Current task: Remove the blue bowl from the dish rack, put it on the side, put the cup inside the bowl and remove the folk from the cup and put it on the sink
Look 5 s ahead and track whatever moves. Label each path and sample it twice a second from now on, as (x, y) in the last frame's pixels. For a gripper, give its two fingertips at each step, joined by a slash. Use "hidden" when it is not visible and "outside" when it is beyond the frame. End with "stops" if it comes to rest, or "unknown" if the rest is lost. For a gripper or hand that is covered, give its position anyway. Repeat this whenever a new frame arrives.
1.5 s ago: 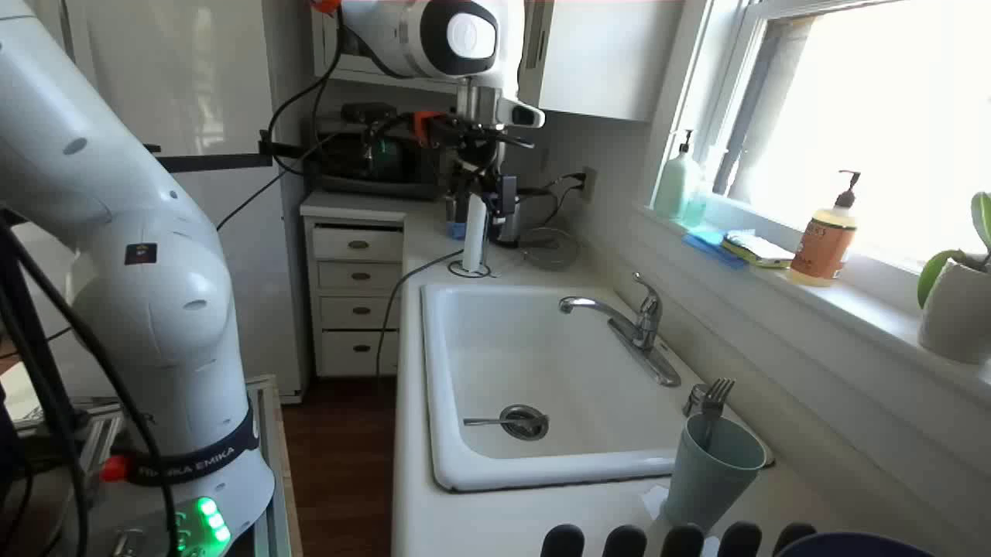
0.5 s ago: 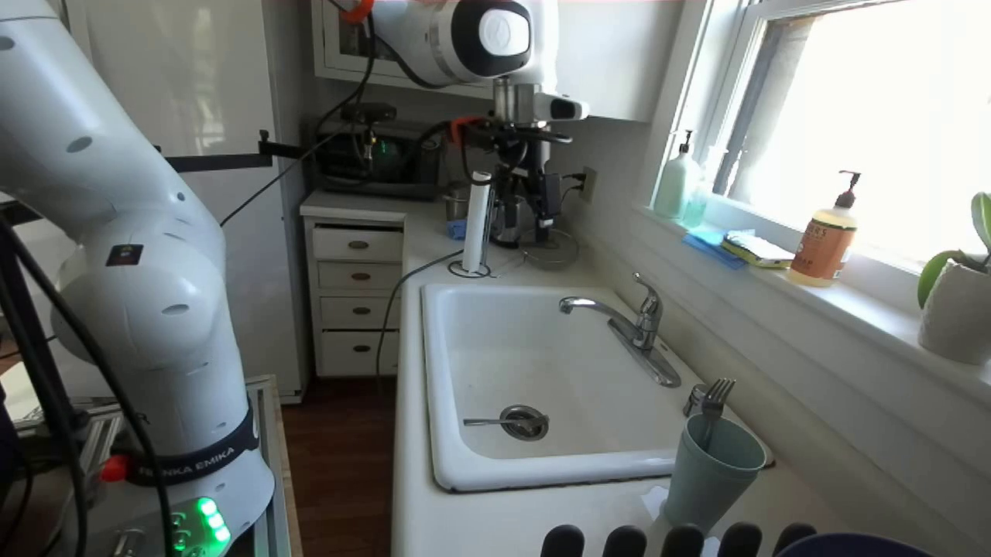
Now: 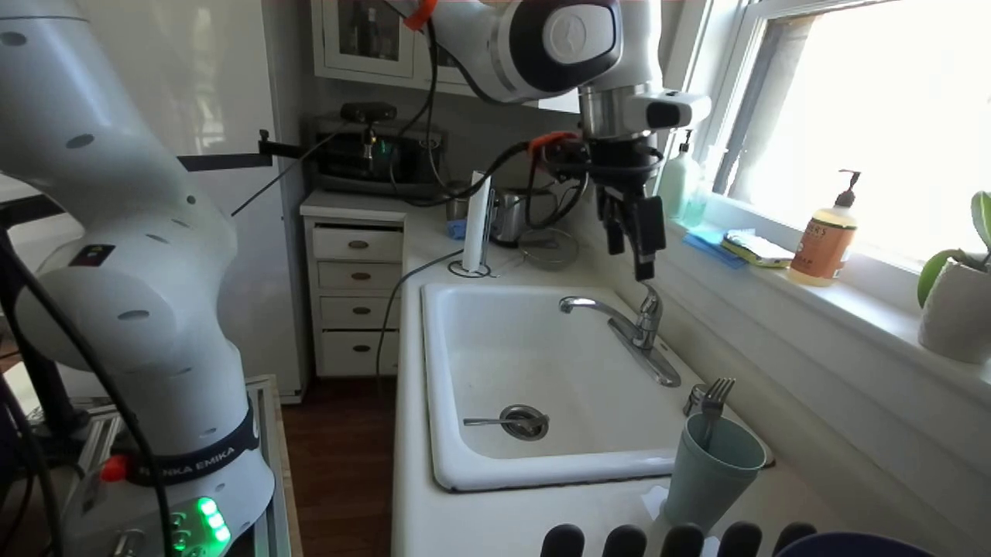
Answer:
blue bowl: (853, 549) (853, 549) (853, 549) (853, 549) (853, 549) (853, 549) (853, 549) (853, 549) (853, 549) (853, 549) (838, 509)
gripper: (644, 278)/(619, 255) (663, 286)/(637, 261) (707, 347)/(681, 311) (748, 416)/(718, 363) (766, 466)/(737, 405) (773, 494)/(744, 430) (782, 505)/(754, 441) (901, 513)/(868, 448) outside/(888, 536) outside outside

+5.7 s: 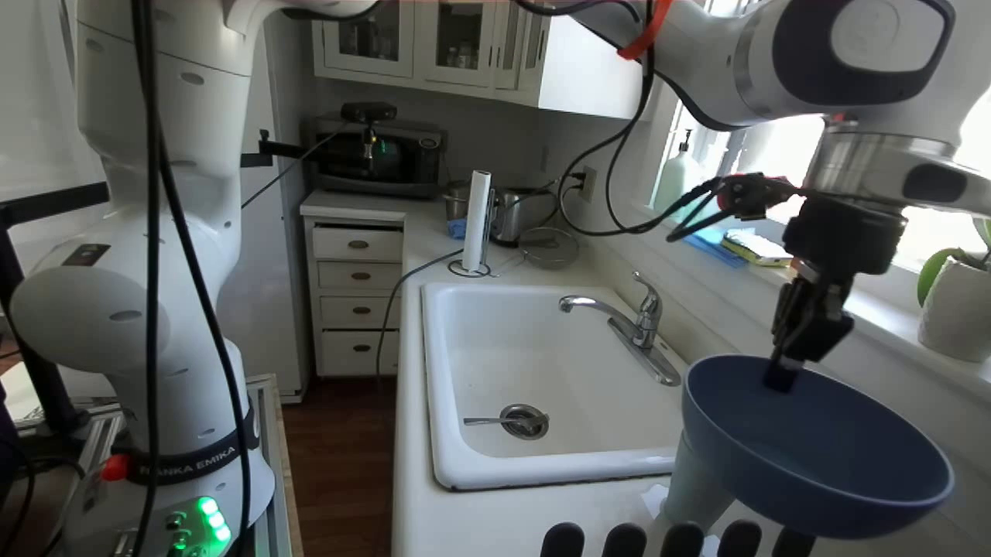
blue bowl: (815, 446) (665, 398) (609, 407) (598, 419) (588, 448) (589, 478) (595, 500) stops
gripper: (779, 393)/(779, 391) (648, 358)/(648, 357) (608, 365)/(609, 364) (600, 382)/(600, 381) (586, 406)/(586, 405) (595, 433)/(596, 431) (597, 461)/(598, 454) (599, 445)/(603, 417) (673, 420)/(677, 379) (703, 484)/(711, 434) (707, 492)/(716, 441)

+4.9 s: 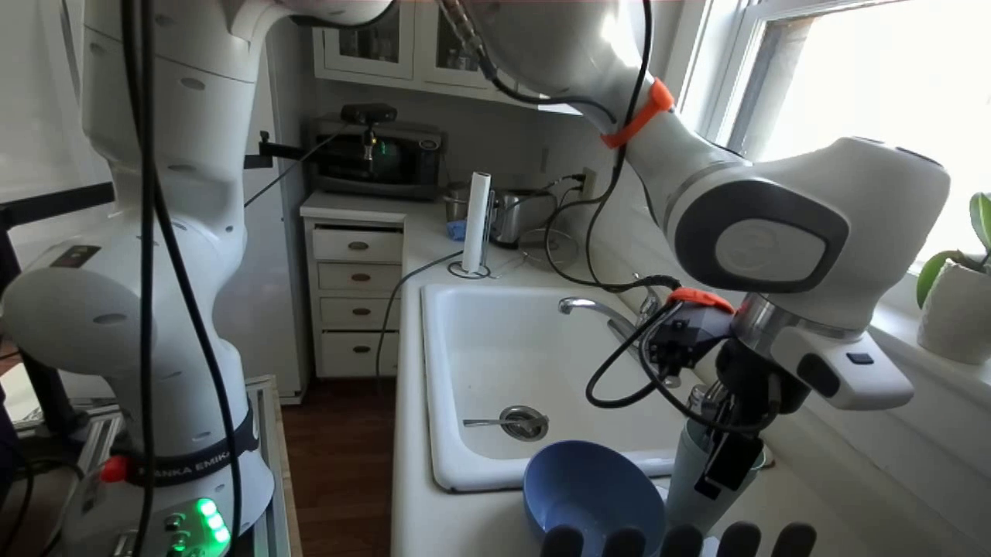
pale green cup: (712, 472) (712, 472) (714, 468) (720, 448) (707, 405) (642, 414) (607, 447) (602, 470) (601, 486) stops
metal fork: (706, 438) (706, 438) (706, 438) hidden hidden hidden hidden hidden (601, 455) (599, 453) (593, 452)
gripper: (705, 491)/(714, 441) (707, 487)/(716, 447) (711, 485)/(715, 471) (720, 466)/(720, 463) (710, 407)/(710, 404) (649, 424)/(649, 420) (608, 464)/(608, 460) (607, 489)/(607, 484) (615, 502)/(614, 475) (643, 494)/(635, 438) (654, 445)/(642, 393)

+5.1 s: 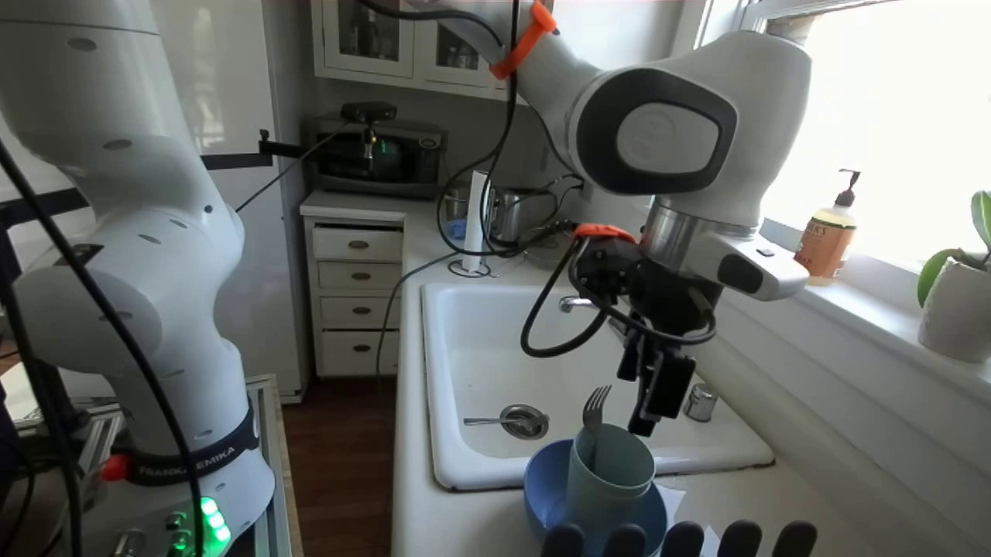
pale green cup: (607, 487) (607, 487) (607, 487) (607, 487) (604, 486) (602, 485) (599, 484) (592, 481) stops
gripper: (640, 434)/(628, 384) (615, 420)/(597, 380) (636, 417)/(613, 380) (635, 433)/(597, 369) (618, 434)/(584, 372) (589, 425)/(568, 386) (592, 424)/(571, 391) (607, 427)/(572, 377) (612, 427)/(580, 377) (626, 425)/(605, 383) (621, 423)/(610, 381)

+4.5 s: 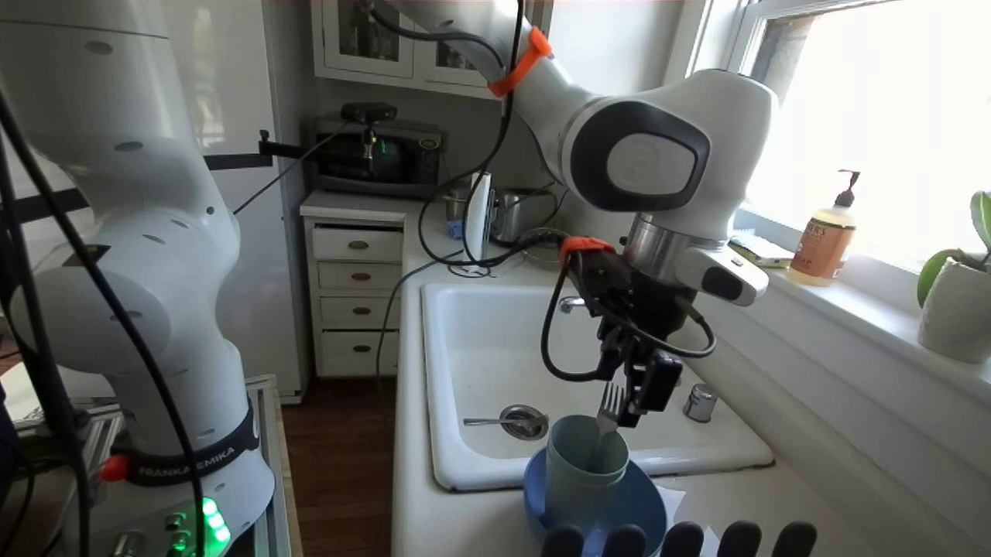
pale green cup: (585, 478) (585, 478) (589, 482) (593, 485) (598, 489) stops
metal fork: (598, 447) (598, 447) (602, 439) (607, 431) (612, 422) (648, 380) (679, 350) (695, 363) (752, 393) (780, 441) (794, 493)
gripper: (627, 425)/(604, 381) (622, 423)/(610, 380) (615, 418)/(612, 398) (620, 402)/(620, 401) (634, 371)/(634, 370) (672, 300)/(671, 299) (684, 284)/(684, 283) (688, 299)/(687, 298) (752, 321)/(751, 320) (773, 385)/(772, 384) (783, 438)/(782, 437)

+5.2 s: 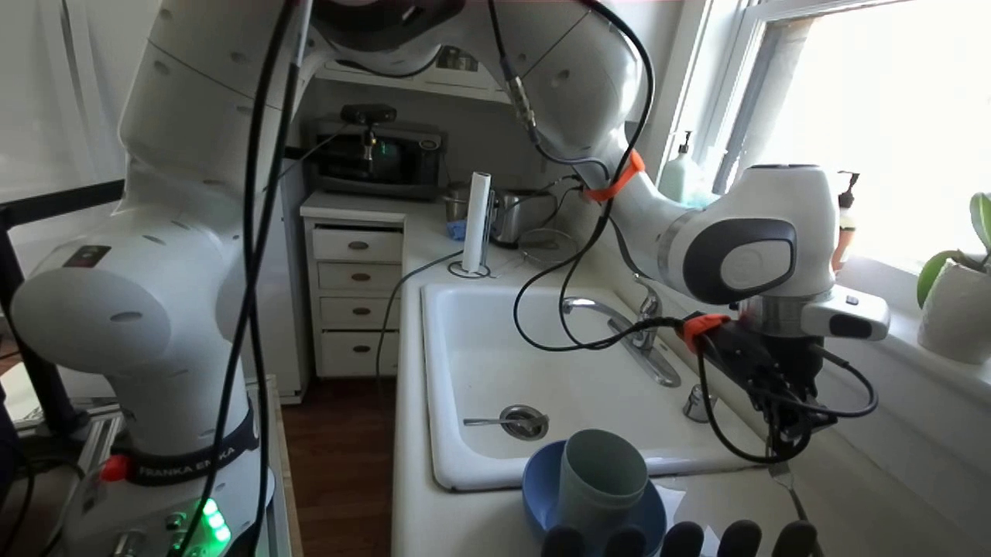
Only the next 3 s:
metal fork: (797, 509) (790, 502) (783, 505) (756, 523) stops
gripper: (780, 450)/(779, 449) (771, 450)/(770, 449) (760, 452)/(758, 451) (729, 481)/(716, 470) (742, 475)/(705, 445) (750, 400)/(701, 368) (722, 334)/(679, 309)

